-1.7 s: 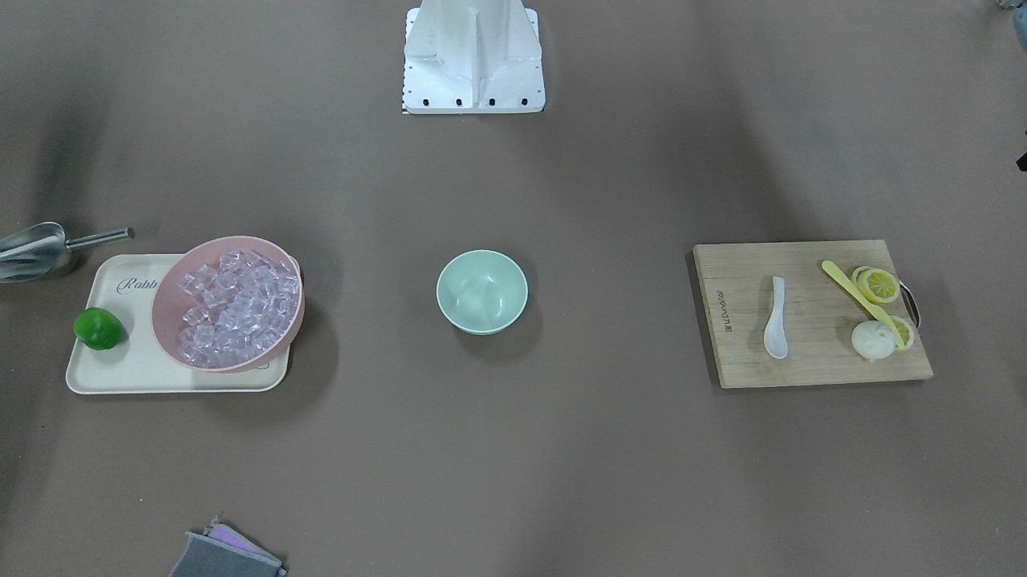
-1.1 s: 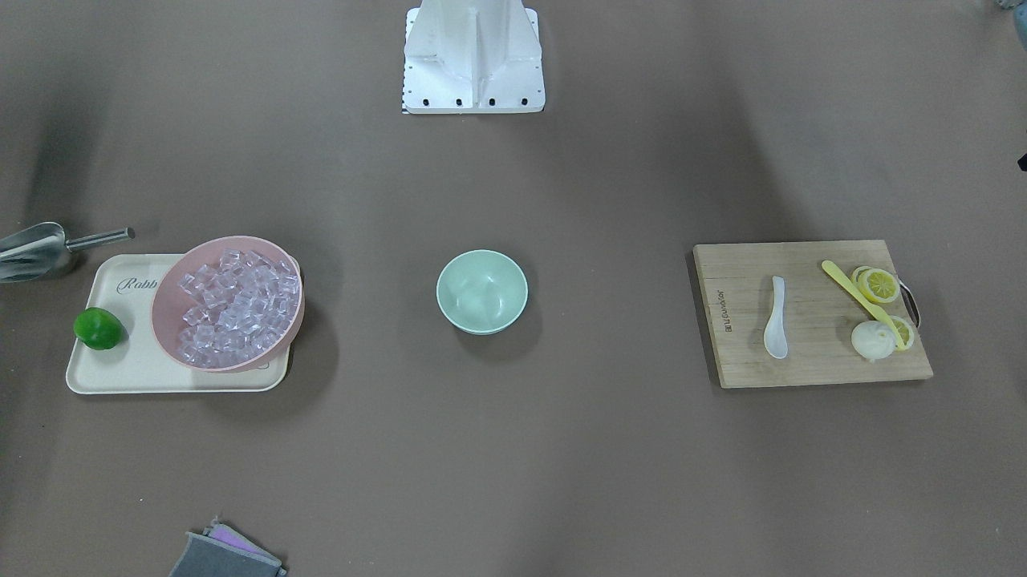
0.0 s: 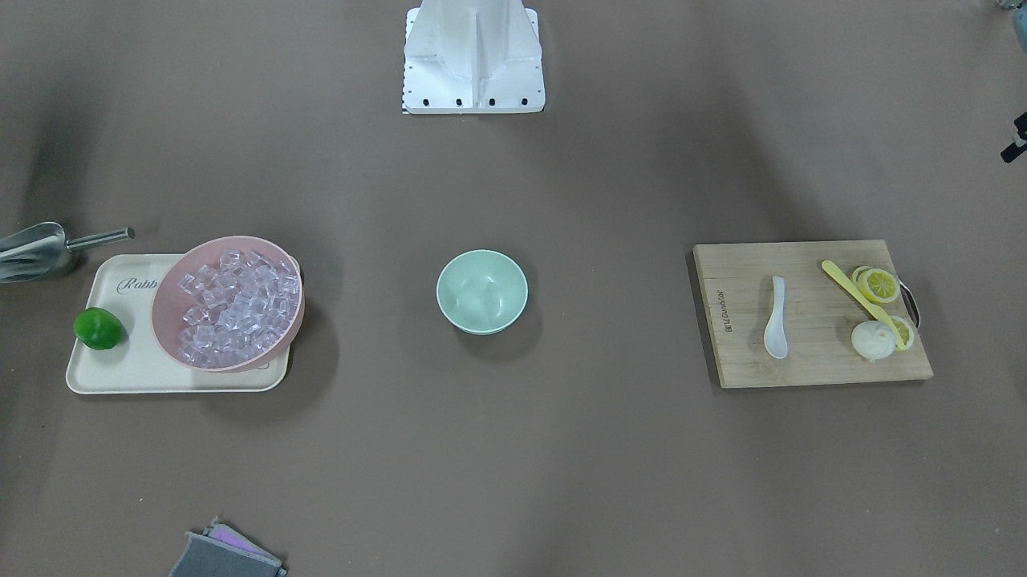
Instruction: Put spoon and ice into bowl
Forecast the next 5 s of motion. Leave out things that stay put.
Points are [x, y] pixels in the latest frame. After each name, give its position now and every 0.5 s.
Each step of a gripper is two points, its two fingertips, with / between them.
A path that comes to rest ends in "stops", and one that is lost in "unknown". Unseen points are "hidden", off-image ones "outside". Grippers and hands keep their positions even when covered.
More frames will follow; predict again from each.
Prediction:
white ceramic spoon: [775, 321] [775, 321] [775, 321] [775, 321] [775, 321] [775, 321] [775, 321] [774, 321] [748, 326] [702, 325] [619, 309]
robot's left gripper: outside/[1006, 160] outside/[1007, 166] outside/[993, 173] [973, 239]/[923, 223] [886, 291]/[839, 275] [838, 318]/[795, 302] [804, 318]/[767, 306] [789, 317]/[765, 309] [773, 314]/[763, 311] [687, 315]/[677, 314] [572, 285]/[561, 285]
robot's right gripper: outside outside outside [21, 224]/outside [114, 229]/[49, 258] [189, 239]/[125, 268] [212, 241]/[149, 270] [215, 241]/[152, 270] [218, 240]/[156, 269] [233, 243]/[171, 272] [250, 255]/[189, 283]

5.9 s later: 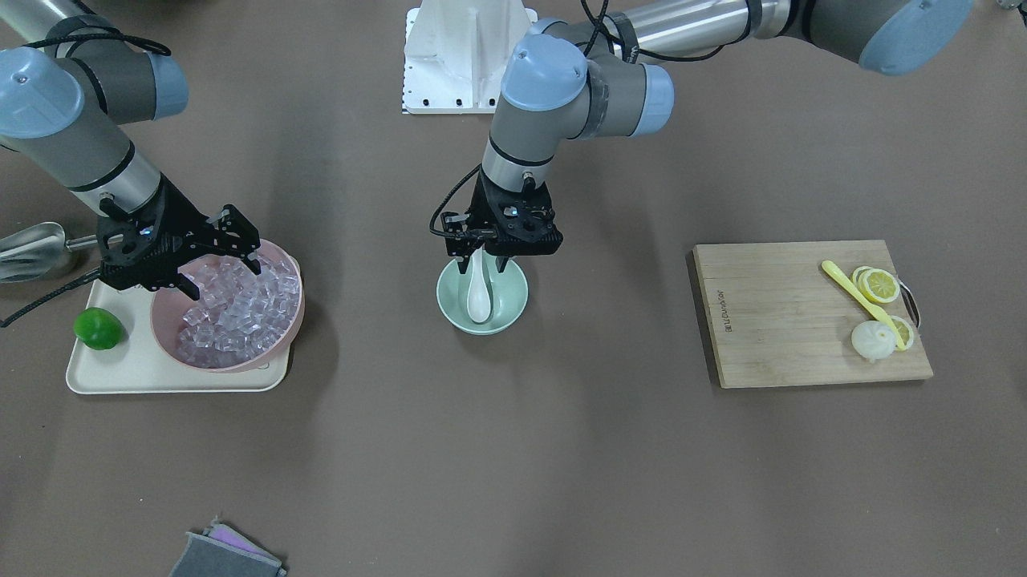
clear ice cube: [244, 298] [244, 298] [244, 298] [244, 298] [244, 298] [244, 298] [254, 296] [325, 281] [396, 265] [449, 270] [491, 287]
robot's left gripper: [496, 271]/[467, 272] [513, 259]/[454, 261] [521, 258]/[462, 260] [525, 260]/[467, 263] [526, 260]/[468, 263] [536, 257]/[478, 259] [550, 256]/[493, 258] [567, 249]/[510, 249] [702, 235]/[644, 226] [798, 234]/[739, 221] [806, 237]/[747, 223]
robot's right gripper: [257, 273]/[200, 296] [259, 300]/[205, 320] [253, 305]/[202, 323] [256, 299]/[205, 317] [255, 298]/[207, 314] [254, 298]/[227, 306] [252, 293]/[238, 298] [242, 286]/[228, 292] [365, 268]/[350, 273] [495, 249]/[480, 253] [505, 256]/[486, 259]

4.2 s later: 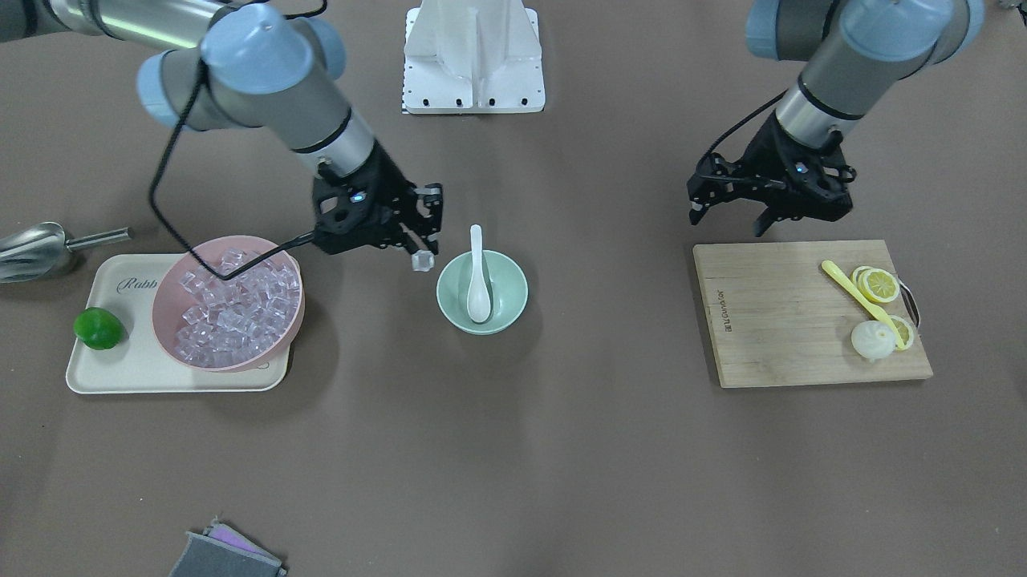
clear ice cube: [422, 260] [464, 276] [504, 292] [497, 294] stops
robot's left gripper: [751, 234]/[692, 222] [805, 236]/[746, 222] [806, 238]/[748, 224] [817, 239]/[759, 226] [955, 233]/[891, 216] outside outside outside stops
robot's right gripper: [431, 255]/[417, 260] [503, 252]/[489, 255] [509, 253]/[474, 259] [448, 251]/[386, 263] [182, 260]/[114, 280] outside outside outside stops

